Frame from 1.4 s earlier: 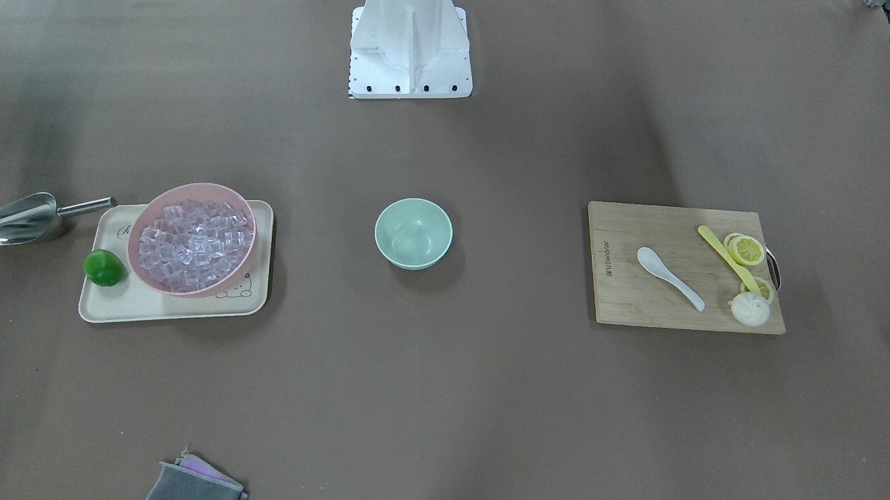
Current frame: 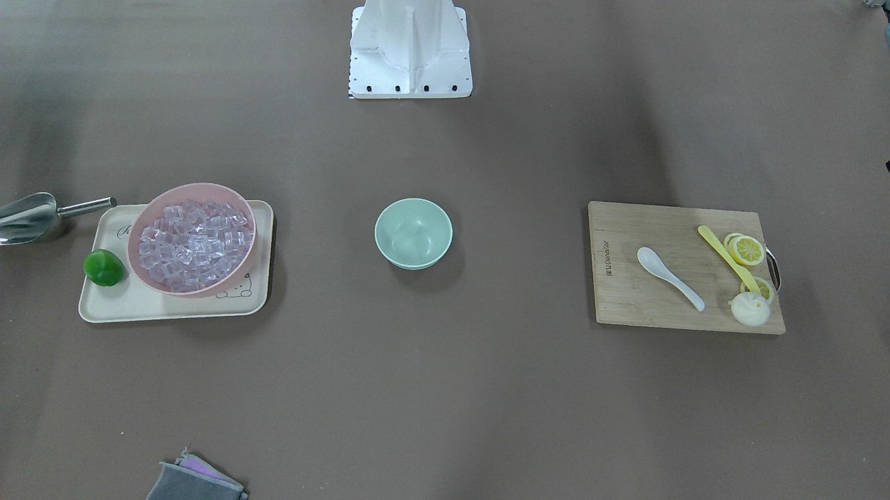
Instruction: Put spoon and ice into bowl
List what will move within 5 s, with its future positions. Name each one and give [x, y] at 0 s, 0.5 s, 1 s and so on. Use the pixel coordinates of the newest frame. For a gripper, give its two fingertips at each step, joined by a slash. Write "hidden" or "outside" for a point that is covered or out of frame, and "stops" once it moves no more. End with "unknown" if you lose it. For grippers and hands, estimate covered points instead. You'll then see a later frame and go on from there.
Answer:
clear ice cube: [202, 242] [202, 242] [202, 242] [202, 242] [202, 242] [202, 242] [202, 242] [202, 242] [205, 235] [210, 227] [261, 216]
robot's left gripper: outside/[889, 170] outside/[889, 169] outside/[889, 170] outside/[863, 190] [823, 222]/[777, 220] [749, 237]/[704, 241] [730, 246]/[685, 251] [724, 247]/[678, 253] [724, 247]/[679, 253] [719, 251]/[675, 258] [721, 259]/[679, 270]
robot's right gripper: outside outside outside outside [71, 215]/[10, 230] [190, 218]/[137, 226] [226, 232]/[180, 235] [222, 244]/[182, 246] [214, 247]/[192, 248] [216, 238]/[200, 239] [268, 215]/[252, 216]

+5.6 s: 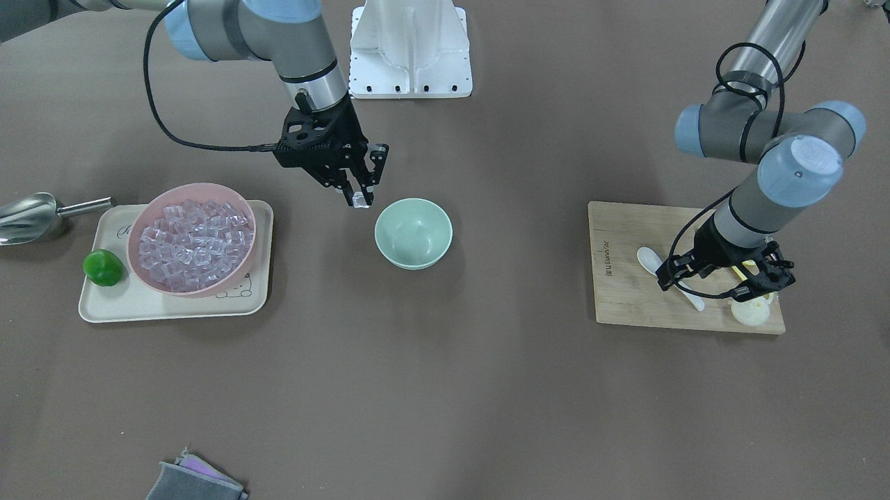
white spoon: [669, 276] [669, 276] [614, 271] [550, 264] [487, 257] [456, 255] [425, 253] [416, 253] stops
clear ice cube: [360, 200] [388, 201] [400, 214] [410, 228] [420, 243] [424, 242] stops
robot's left gripper: [698, 275]/[663, 287] [686, 281]/[658, 289] [659, 286]/[656, 287] [585, 284]/[582, 285] [488, 264]/[485, 265] [421, 241]/[418, 242] [456, 224]/[424, 227] [566, 234]/[518, 237] [760, 245]/[707, 238] outside/[853, 195] outside/[887, 172]
robot's right gripper: [370, 205]/[355, 206] [401, 205]/[386, 206] [408, 207]/[394, 207] [416, 200]/[379, 203] [336, 188]/[284, 194] [228, 205]/[171, 213] [176, 210]/[117, 218] [87, 234]/[22, 246] outside outside outside

